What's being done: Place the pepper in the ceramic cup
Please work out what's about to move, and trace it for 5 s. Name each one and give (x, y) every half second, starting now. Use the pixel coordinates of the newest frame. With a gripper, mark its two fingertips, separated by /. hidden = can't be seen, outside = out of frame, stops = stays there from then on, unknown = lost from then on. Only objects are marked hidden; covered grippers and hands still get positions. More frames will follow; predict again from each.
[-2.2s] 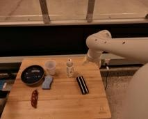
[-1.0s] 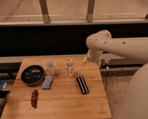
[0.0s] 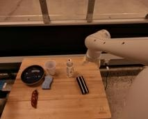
robot's right gripper: (83, 65)/(97, 66) (70, 64)/(84, 63) (49, 71)/(64, 67) (46, 74)/(61, 69) (44, 75)/(58, 69) (27, 85)/(43, 77) (17, 95)/(33, 84) (18, 96)/(33, 85) (18, 99)/(34, 88) (19, 104)/(34, 94) (22, 105)/(36, 96)

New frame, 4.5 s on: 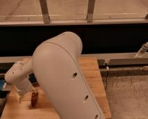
dark red pepper: (34, 99) (34, 99) (34, 99) (33, 98) (31, 96) (33, 89) (38, 81) (43, 74) (46, 69) (48, 62) (49, 61)
robot's right gripper: (19, 104)/(34, 94) (22, 105)/(36, 96) (27, 104)/(38, 97) (31, 101)/(32, 100) (29, 98)/(30, 98) (30, 91)/(31, 90) (40, 75)/(41, 75) (41, 74)/(42, 74) (44, 69)/(45, 69) (46, 61)/(47, 61) (46, 60)/(47, 59)

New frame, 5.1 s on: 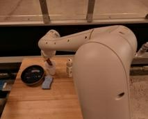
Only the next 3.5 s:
robot's right gripper: (46, 60)/(47, 59) (46, 61)/(47, 60) (46, 61)/(47, 60) (45, 61)/(46, 60) (45, 62)/(46, 61) (46, 61)/(48, 60) (42, 63)/(52, 58) (41, 65)/(54, 58)

